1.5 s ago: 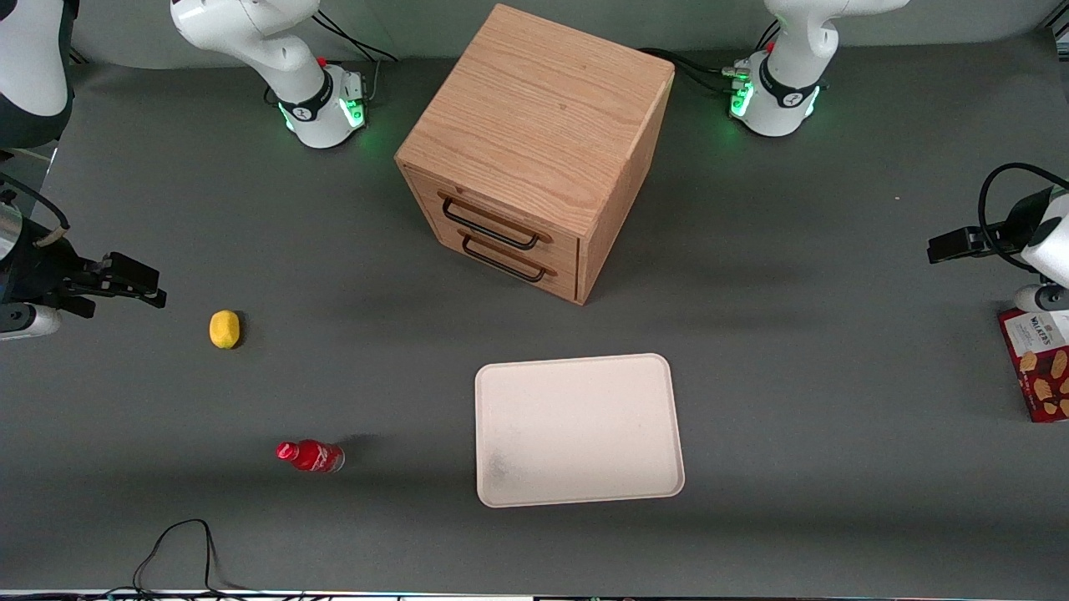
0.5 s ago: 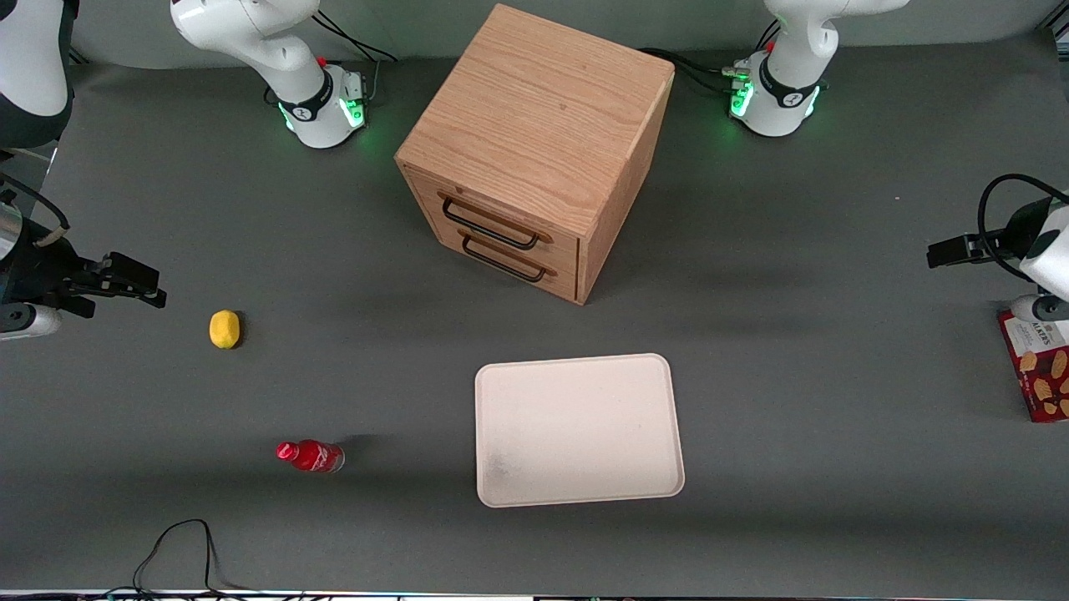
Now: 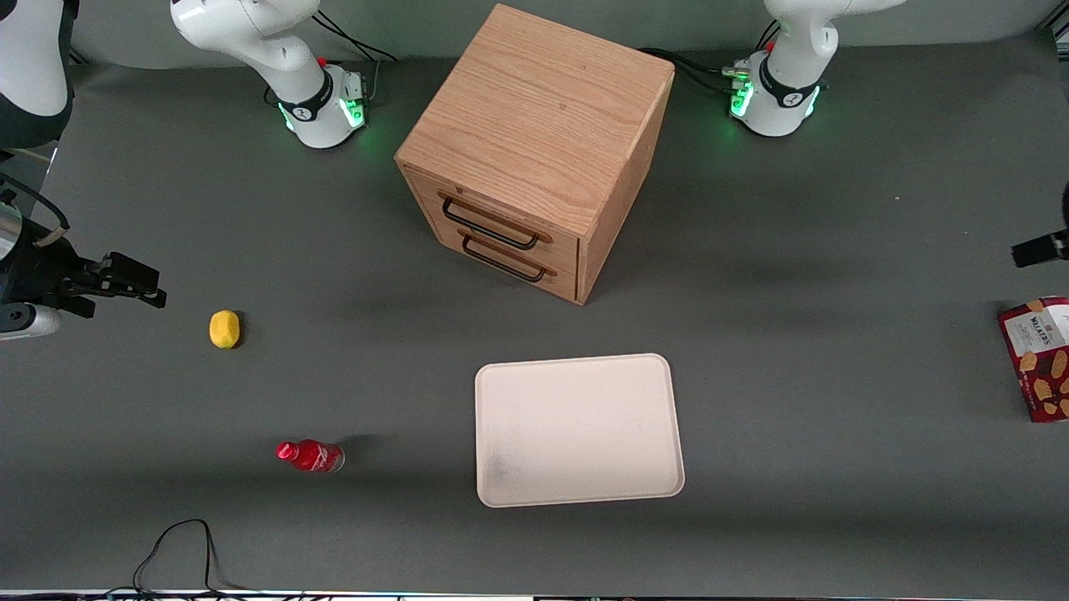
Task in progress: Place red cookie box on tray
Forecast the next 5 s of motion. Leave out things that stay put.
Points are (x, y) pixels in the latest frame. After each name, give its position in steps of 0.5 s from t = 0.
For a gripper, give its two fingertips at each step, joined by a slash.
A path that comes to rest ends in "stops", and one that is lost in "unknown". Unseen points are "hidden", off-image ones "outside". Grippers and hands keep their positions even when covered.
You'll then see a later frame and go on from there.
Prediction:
red cookie box: (1046, 359) (1046, 359) (1046, 359) (1046, 359) (1046, 359) (1046, 359) (1046, 359) (1047, 360) (1052, 362) hidden (1064, 309)
gripper: (1018, 260)/outside outside outside outside outside (1040, 356)/outside (1043, 357)/outside (1058, 356)/(1059, 356) outside outside outside

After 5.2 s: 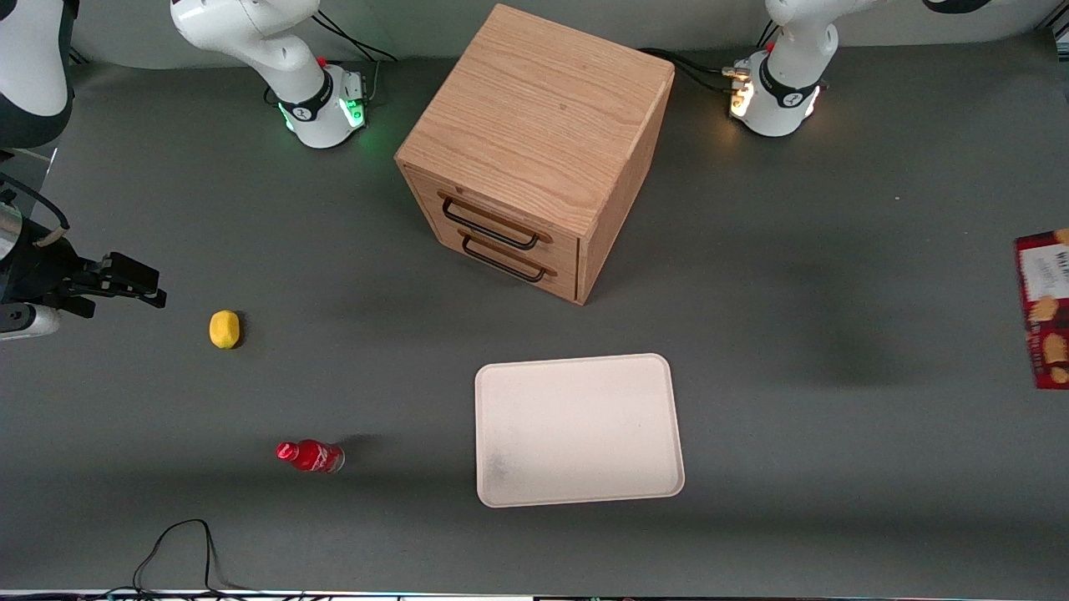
red cookie box: (1064, 309) (925, 350) (786, 391) (686, 422) (665, 431) (658, 426) stops
gripper: outside (917, 328)/(920, 328) (740, 391)/(742, 391) (676, 422)/(677, 422) (663, 429)/(665, 429) (656, 424)/(658, 424) (650, 422)/(662, 421) (634, 422)/(682, 418) (640, 424)/(689, 421) (700, 389)/(758, 386) (802, 343)/(862, 339)

